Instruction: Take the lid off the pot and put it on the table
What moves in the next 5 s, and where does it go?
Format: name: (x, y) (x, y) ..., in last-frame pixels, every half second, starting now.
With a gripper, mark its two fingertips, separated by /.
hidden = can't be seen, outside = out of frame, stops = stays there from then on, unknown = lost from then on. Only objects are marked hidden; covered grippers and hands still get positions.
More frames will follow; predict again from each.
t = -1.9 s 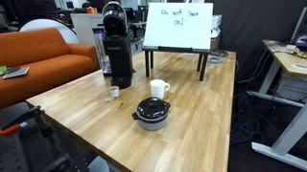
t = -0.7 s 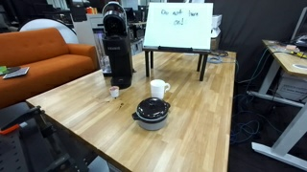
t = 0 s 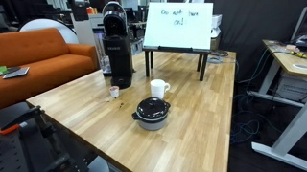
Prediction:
gripper: (86, 18)/(81, 20) (111, 19)/(102, 22) (138, 44)/(126, 43) (143, 47)/(131, 45) (145, 48)/(133, 46) (152, 54)/(141, 49) (163, 66)/(151, 59) (164, 67)/(152, 60) (167, 68)/(156, 60) (172, 83)/(161, 74) (169, 91)/(158, 82)

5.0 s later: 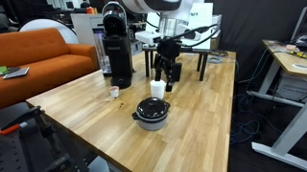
black pot lid: (153, 108) (153, 108) (153, 108) (153, 108) (153, 108) (153, 108) (153, 108) (153, 108) (153, 104) (142, 101) (133, 98)
gripper: (169, 91)/(158, 82) (169, 91)/(158, 82) (165, 97)/(154, 87) (160, 107)/(149, 96) (157, 111)/(146, 99) (158, 111)/(147, 99) (156, 107)/(151, 102) (156, 107)/(152, 103) (155, 103)/(151, 99) (148, 99)/(144, 96) (132, 94)/(127, 92)

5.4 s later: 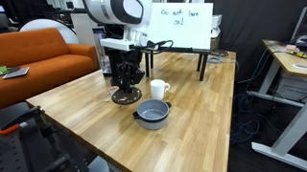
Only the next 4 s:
black pot lid: (127, 95) (120, 102) (114, 108) (116, 109) (118, 114) stops
gripper: (129, 93)/(124, 90) (124, 96)/(118, 94) (117, 106)/(112, 103) (119, 107)/(114, 104) (122, 110)/(115, 106) (128, 106)/(114, 98) (126, 99)/(113, 90) (115, 89)/(105, 81) (102, 89)/(97, 80)

